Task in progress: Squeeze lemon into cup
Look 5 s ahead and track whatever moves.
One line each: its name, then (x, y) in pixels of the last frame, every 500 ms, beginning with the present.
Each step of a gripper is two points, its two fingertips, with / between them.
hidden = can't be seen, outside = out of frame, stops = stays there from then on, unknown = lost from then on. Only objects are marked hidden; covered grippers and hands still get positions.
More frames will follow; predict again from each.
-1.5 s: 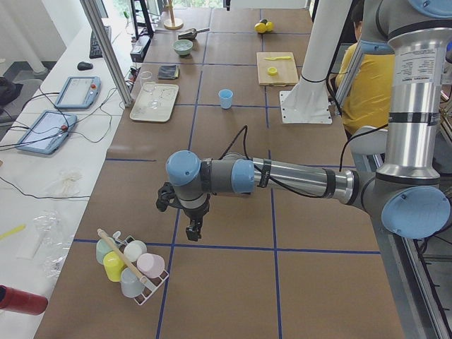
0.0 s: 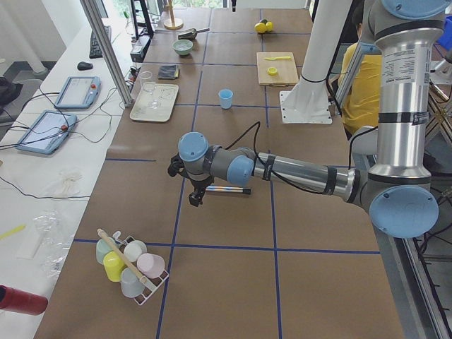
robot's left gripper: (199, 205)/(211, 185) (210, 191)/(217, 173) (214, 189)/(219, 172) (213, 184)/(219, 167) (212, 178)/(218, 161) (211, 175)/(217, 158) (211, 173)/(217, 156) stops
robot's right gripper: (234, 12)/(234, 7) (235, 13)/(234, 9) (236, 16)/(235, 12) (242, 35)/(242, 31) (258, 57)/(259, 53) (268, 65)/(269, 58) (273, 70)/(274, 64) (274, 73)/(274, 66) (272, 75)/(273, 68) stops

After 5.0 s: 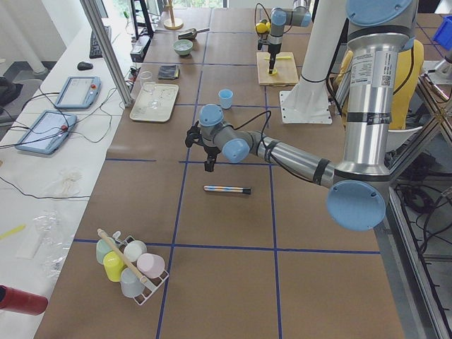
lemon slice: (272, 69) (272, 69) (272, 69) (271, 69) (269, 66) (257, 71) (242, 78) (227, 85) hidden hidden hidden
robot's left gripper: (211, 170)/(218, 153) (211, 170)/(218, 153) (212, 169)/(218, 153) (212, 168)/(218, 151) (212, 168)/(219, 151) (212, 168)/(219, 151) (212, 168)/(219, 151) (212, 167)/(219, 150) (212, 167)/(219, 150) (212, 168)/(219, 151) (214, 180)/(220, 162)
robot's right gripper: (271, 74)/(271, 69) (271, 74)/(272, 69) (271, 75)/(272, 70) (269, 73)/(270, 69) (267, 69)/(268, 65) (254, 76)/(255, 73) (232, 86)/(235, 83) (223, 89)/(226, 86) (223, 90)/(226, 87) (223, 91)/(227, 86) (225, 87)/(230, 82)

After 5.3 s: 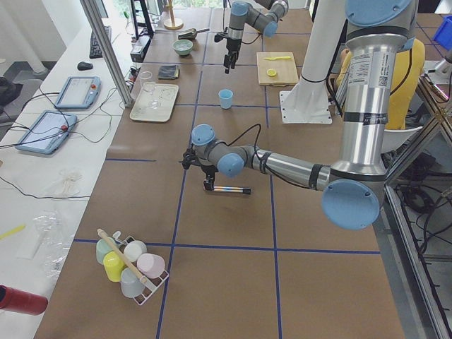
steel muddler with black tip: (227, 190) (227, 190) (227, 190) (227, 190) (225, 168) (222, 134) (220, 108) (218, 93) (216, 78) (215, 69) (215, 74)
robot's left gripper: (212, 190)/(216, 173) (209, 196)/(213, 181) (210, 197)/(213, 183) (211, 196)/(213, 184) (212, 191)/(213, 186) (208, 155)/(210, 150) (203, 92)/(206, 88) (205, 60)/(208, 56) (205, 54)/(208, 51) (207, 60)/(209, 57) (207, 66)/(209, 63)
robot's right gripper: (227, 74)/(233, 70) (228, 70)/(234, 66) (228, 71)/(234, 66) (228, 71)/(234, 66) (229, 71)/(234, 66) (228, 67)/(234, 63) (228, 61)/(234, 57) (228, 54)/(235, 50) (229, 49)/(235, 44) stops

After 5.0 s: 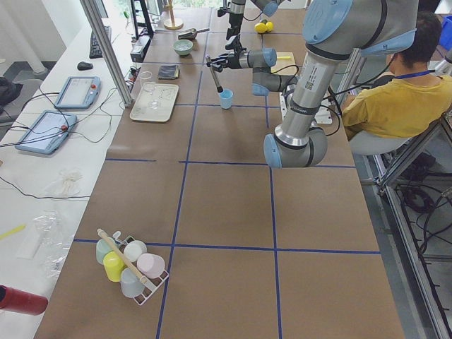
steel muddler with black tip: (215, 75) (217, 79) (219, 82) (221, 86) (222, 86) (222, 76) (222, 59) (221, 77) (221, 102) (220, 129) (218, 157)
robot's left gripper: (207, 66)/(209, 63) (211, 68)/(214, 65) (212, 71)/(215, 68) (214, 78)/(216, 75) (216, 79)/(218, 76) (216, 68)/(218, 66) (215, 46)/(218, 43) (209, 59)/(212, 57) (204, 92)/(206, 89) (206, 134)/(207, 130) (197, 167)/(199, 163)

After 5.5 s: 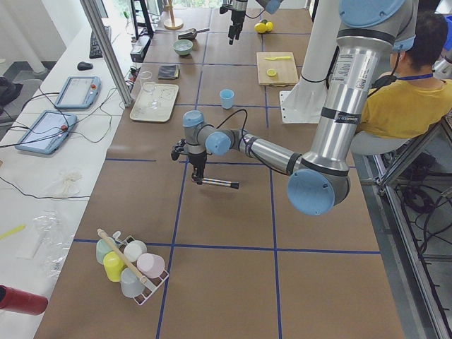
robot's left gripper: (200, 186)/(202, 181) (201, 188)/(202, 184) (202, 191)/(203, 186) (202, 192)/(203, 188) (201, 194)/(203, 185) (191, 188)/(195, 173) (169, 189)/(178, 170) (165, 216)/(176, 194) (171, 239)/(181, 215) (192, 240)/(201, 215) (195, 228)/(204, 204)
robot's right gripper: (231, 46)/(237, 41) (232, 44)/(237, 40) (232, 44)/(238, 40) (232, 44)/(238, 40) (232, 44)/(238, 40) (233, 44)/(239, 40) (229, 36)/(233, 30) (221, 20)/(222, 14) (221, 10)/(221, 6) (224, 10)/(224, 5) (224, 10)/(225, 5)

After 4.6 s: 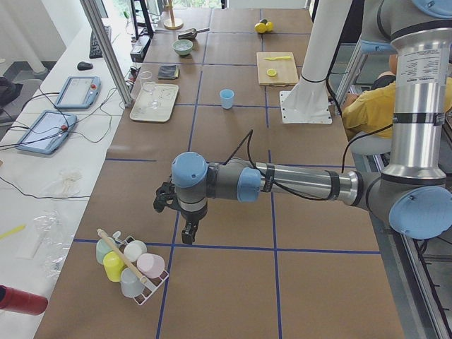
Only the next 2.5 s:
robot's left gripper: (192, 237)/(202, 213) (197, 229)/(205, 205) (202, 236)/(209, 211) (209, 243)/(215, 218) (213, 249)/(217, 224) (212, 248)/(217, 222)

